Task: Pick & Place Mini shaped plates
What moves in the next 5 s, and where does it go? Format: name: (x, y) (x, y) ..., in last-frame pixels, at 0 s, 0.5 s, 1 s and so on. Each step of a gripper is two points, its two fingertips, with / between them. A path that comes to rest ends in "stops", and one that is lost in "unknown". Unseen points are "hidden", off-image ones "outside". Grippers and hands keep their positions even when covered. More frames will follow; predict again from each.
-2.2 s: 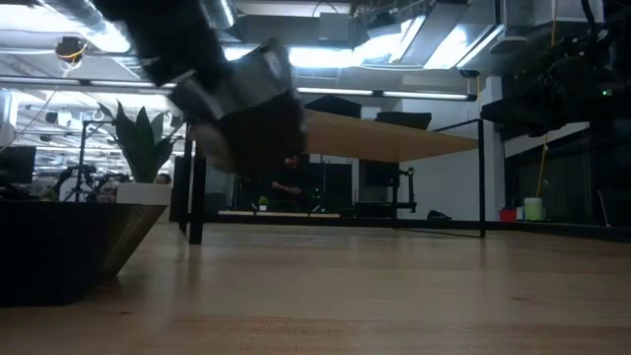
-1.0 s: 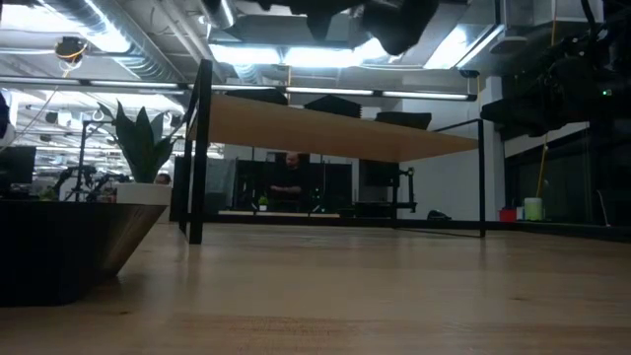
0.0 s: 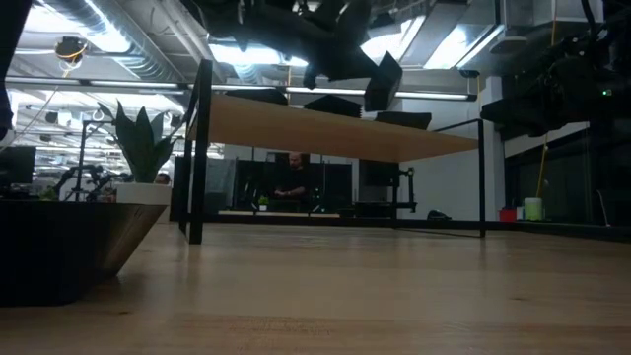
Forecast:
black faceted mini plate: (383, 83) (380, 92) (391, 108) (403, 121) stops
black faceted mini plate: (44, 250) (44, 250) (44, 250) (44, 250) (44, 250) (44, 250) (44, 250) (44, 250) (44, 250) (44, 250) (48, 228)
robot's left gripper: (381, 73)/(381, 73) (379, 80)/(379, 79) (375, 83)/(379, 80) (387, 73)/(393, 68) (364, 67)/(369, 64) (323, 68)/(325, 64) (253, 60)/(246, 49) (120, 121)/(101, 106) (73, 23)/outside (71, 147)/(44, 132) (63, 239)/(39, 240)

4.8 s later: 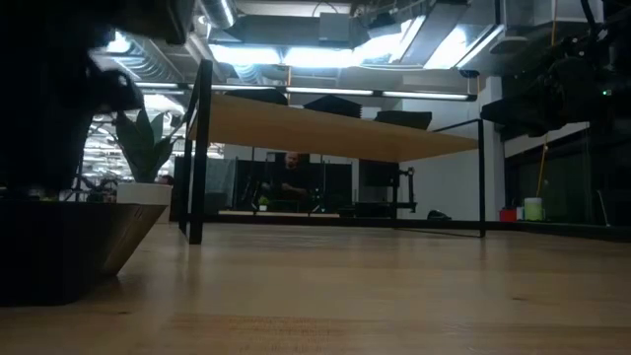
black faceted mini plate: (44, 250) (54, 193) (51, 205) (47, 207) (39, 248) (37, 256) (37, 256) (92, 253) (160, 249) stops
robot's left gripper: (56, 194)/(31, 188) (65, 235)/(40, 235) (82, 227)/(57, 224) (75, 226)/(48, 221) (72, 225)/(44, 219) (96, 144)/(66, 121) (86, 218)/(72, 212) (186, 228)/(186, 228) (307, 200)/(307, 200) (288, 122)/(288, 121) (130, 86)/(96, 53)

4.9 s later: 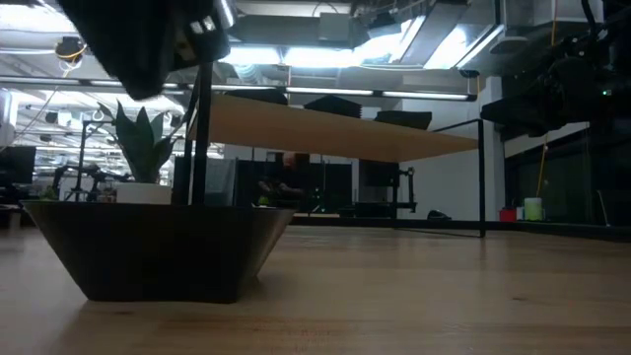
black faceted mini plate: (160, 249) (160, 249) (162, 249) (169, 248) (187, 236) (267, 170) (383, 75) (443, 3) (424, 19) (395, 77) (391, 100)
robot's left gripper: (144, 95)/(126, 77) (135, 138)/(58, 99) (121, 202)/(28, 178) (124, 248)/(43, 248) (111, 253)/(109, 253) (207, 159)/(206, 159) (371, 50)/(371, 50) outside (421, 14)/(421, 14) (396, 74)/(396, 74) (390, 96)/(391, 96)

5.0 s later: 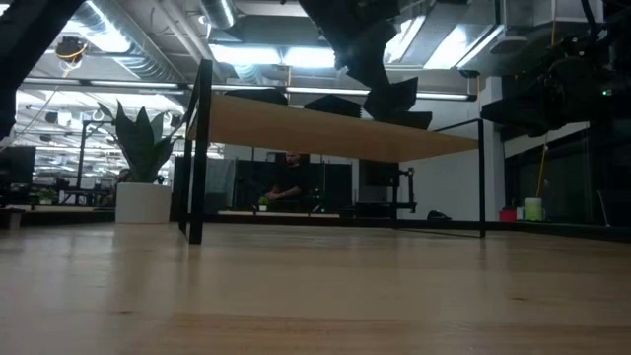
black faceted mini plate: (391, 100) (398, 110) (402, 119) stops
robot's left gripper: (390, 96)/(391, 96) (391, 96)/(393, 96) (397, 87)/(402, 87) (377, 76)/(382, 79) (329, 72)/(333, 73) (256, 59)/(261, 50) (13, 46)/outside outside outside (73, 290)/(73, 290) (314, 244)/(314, 244)

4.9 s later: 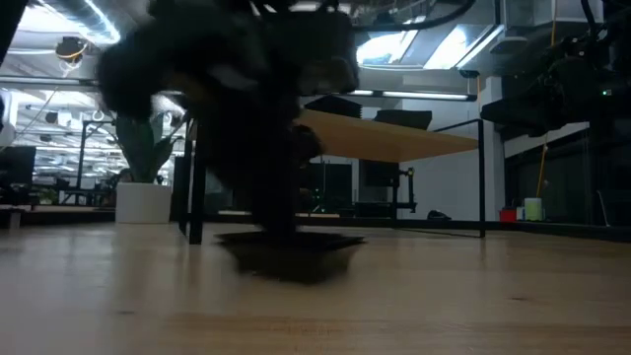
black square footed mini plate: (291, 250) (326, 244) stops
black square footed mini plate: (291, 261) (326, 252) stops
robot's left gripper: (287, 252)/(287, 252) (360, 217)/(360, 217) (368, 198)/(368, 198) (369, 187)/(369, 188) (367, 154)/(368, 154) (351, 161)/(351, 161) (283, 169)/(283, 169) (228, 165)/(228, 165) (239, 161)/(239, 161) (244, 160)/(244, 160) (244, 159)/(244, 159)
robot's right gripper: (485, 122)/(483, 126) (485, 122)/(483, 126) (485, 101)/(483, 110) (513, 53)/(498, 64) (539, 13)/(518, 24) (496, 5)/(474, 14) (460, 32)/(431, 36) (431, 152)/(399, 138) (406, 210)/(374, 186) (378, 255)/(346, 226) (374, 259)/(354, 240)

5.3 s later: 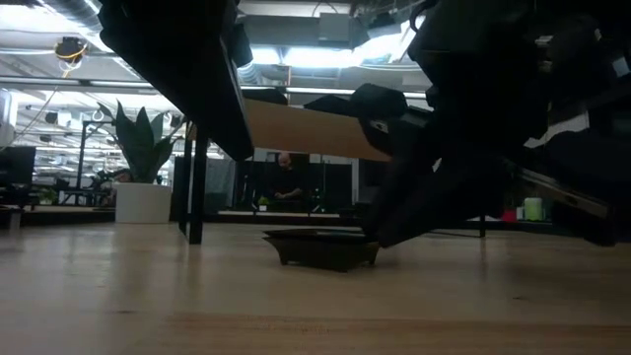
black square footed mini plate: (326, 244) (327, 238) (325, 229) (322, 222) (326, 222) (332, 216) (338, 213) (339, 218) (341, 222) stops
black square footed mini plate: (326, 252) (326, 248) (324, 240) (321, 234) (325, 237) (332, 242) (338, 247) (343, 247) (347, 247) stops
robot's left gripper: (244, 158)/(244, 158) (244, 158)/(244, 158) (244, 158)/(244, 158) (254, 176)/(254, 176) (270, 193)/(260, 202) (285, 217)/(270, 236) (299, 193)/(288, 208) (325, 182)/(316, 197) (317, 161)/(311, 176) (261, 201)/(256, 212) (272, 204)/(270, 214)
robot's right gripper: (369, 255)/(358, 244) (366, 251)/(364, 250) (346, 226)/(346, 225) (352, 218)/(352, 218) (356, 223)/(355, 223) (356, 223)/(356, 223) (356, 223)/(356, 223) (359, 204)/(359, 204) (367, 195)/(366, 193) (382, 165)/(381, 164) (386, 200)/(383, 200)

